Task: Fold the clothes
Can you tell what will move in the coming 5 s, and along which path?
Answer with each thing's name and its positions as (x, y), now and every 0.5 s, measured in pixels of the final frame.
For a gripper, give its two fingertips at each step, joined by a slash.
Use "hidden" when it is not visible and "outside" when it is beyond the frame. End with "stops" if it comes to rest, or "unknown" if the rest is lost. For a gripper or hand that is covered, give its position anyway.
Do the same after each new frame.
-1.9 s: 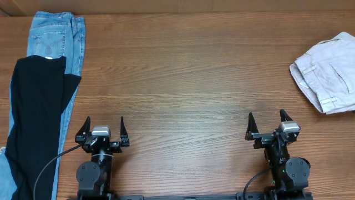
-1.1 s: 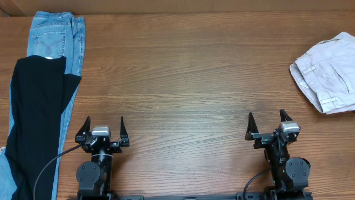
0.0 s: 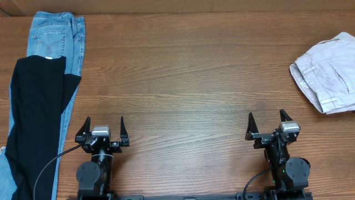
black t-shirt: (38, 123) (38, 123) (38, 123) (38, 123) (38, 123) (38, 123) (38, 123) (38, 123) (38, 123) (38, 123) (96, 89)
robot's left gripper: (90, 118)/(120, 117) (90, 118)/(120, 117) (91, 121)/(121, 119) (82, 116)/(114, 113) (71, 94)/(103, 86) (34, 72)/(58, 60) (46, 74)/(67, 64) (50, 71)/(67, 64) (59, 68)/(64, 66) (60, 63)/(60, 63) (111, 17)/(111, 17)
robot's right gripper: (251, 114)/(280, 111) (251, 114)/(280, 111) (251, 116)/(279, 114) (252, 97)/(283, 98) (246, 97)/(274, 98) stops

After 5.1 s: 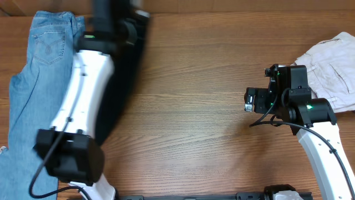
black t-shirt: (111, 81) (145, 97) (145, 96) (145, 96) (155, 75) (164, 59) (168, 63) (169, 66) stops
robot's left gripper: (145, 24)/(146, 24) (177, 54)/(191, 61) (110, 44)/(128, 41) (112, 61)/(126, 56) (131, 38)/(131, 38) (195, 14)/(195, 14) (177, 64)/(178, 64) (165, 92)/(165, 92) (162, 81)/(172, 84) (175, 91)/(185, 95) (174, 91)/(185, 98)
robot's right gripper: (246, 98)/(274, 99) (246, 99)/(274, 100) (246, 99)/(274, 100) (246, 99)/(274, 100) (246, 99)/(274, 100) (246, 95)/(274, 96) (231, 92)/(256, 93) (222, 90)/(243, 90) (212, 96)/(233, 95) (222, 97)/(246, 96) (223, 97)/(247, 96)

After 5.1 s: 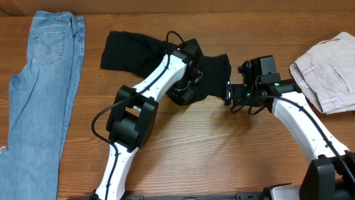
black t-shirt: (169, 67) (169, 67) (170, 65) (177, 71) (179, 75) (181, 77) (182, 76) (183, 74) (184, 72) (191, 72) (214, 76)
robot's left gripper: (174, 94)/(185, 101) (181, 99)/(189, 104) (185, 90)/(185, 90) (184, 25)/(184, 25) (180, 27)/(180, 27) (180, 31)/(180, 31) (181, 32)/(181, 32) (182, 31)/(183, 31) (182, 31)/(183, 32) (178, 26)/(187, 33) (165, 24)/(175, 30)
robot's right gripper: (223, 97)/(247, 96) (223, 97)/(247, 96) (223, 97)/(247, 97) (218, 93)/(241, 91) (217, 86)/(241, 74) (202, 78)/(224, 56) (199, 68)/(219, 45) (197, 59)/(219, 36) (206, 46)/(212, 40) (239, 43)/(239, 43) (262, 85)/(262, 85)

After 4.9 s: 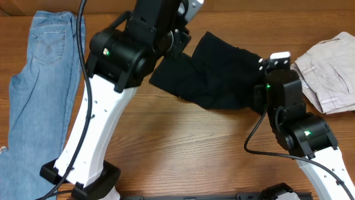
black t-shirt: (214, 75) (218, 78) (218, 78) (207, 90) (194, 93) (193, 93) (192, 85) (194, 67) (193, 78) (193, 90) (194, 90)
robot's left gripper: (167, 24)/(177, 31) (184, 32)/(198, 41) (190, 55)/(205, 64) (179, 89)/(179, 89) (156, 88)/(156, 88) (153, 87)/(153, 87) (153, 56)/(153, 56) (123, 10)/(123, 10) (120, 58)/(125, 58) (134, 64)/(145, 63) (138, 81)/(145, 80)
robot's right gripper: (269, 78)/(269, 78) (257, 102)/(257, 102) (257, 104)/(257, 104) (257, 104)/(258, 104) (270, 108)/(271, 108) (286, 112)/(286, 112) (285, 106)/(285, 106) (279, 55)/(280, 55) (270, 99)/(272, 99) stops

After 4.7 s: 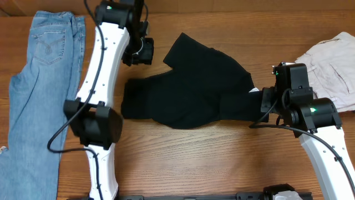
robot's left gripper: (138, 63)/(149, 63) (129, 81)/(137, 80) (123, 70)/(134, 68) (126, 74)/(136, 72) (128, 83)/(136, 81) (132, 82)/(132, 82) (121, 61)/(121, 61) (115, 60)/(115, 60) stops
robot's right gripper: (272, 97)/(274, 97) (272, 99)/(275, 99) (272, 100)/(275, 100) (272, 100)/(275, 100) (272, 100)/(275, 100) (272, 100)/(275, 100) (278, 100)/(288, 103) (254, 114)/(264, 118) (249, 119)/(259, 122) (249, 114)/(256, 118) (247, 118)/(254, 121)

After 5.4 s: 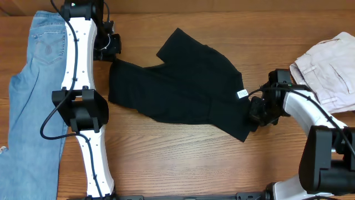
black t-shirt: (186, 88) (191, 87) (196, 85) (200, 76) (201, 38) (201, 14) (195, 44) (193, 60) (192, 68) (189, 77) (186, 84)
robot's left gripper: (115, 61)/(115, 61) (101, 35)/(102, 35) (72, 27)/(72, 27) (56, 28)/(57, 28) outside outside (110, 56)/(110, 56) (128, 86)/(128, 86) (116, 109)/(116, 109) (101, 125)/(101, 125) (92, 124)/(92, 124)
robot's right gripper: (251, 117)/(251, 117) (278, 57)/(278, 57) (314, 48)/(314, 48) (323, 43)/(323, 43) (273, 4)/(274, 4) outside (271, 64)/(271, 64) (267, 99)/(267, 99) (265, 118)/(265, 118) (270, 126)/(270, 126) (269, 118)/(269, 118)

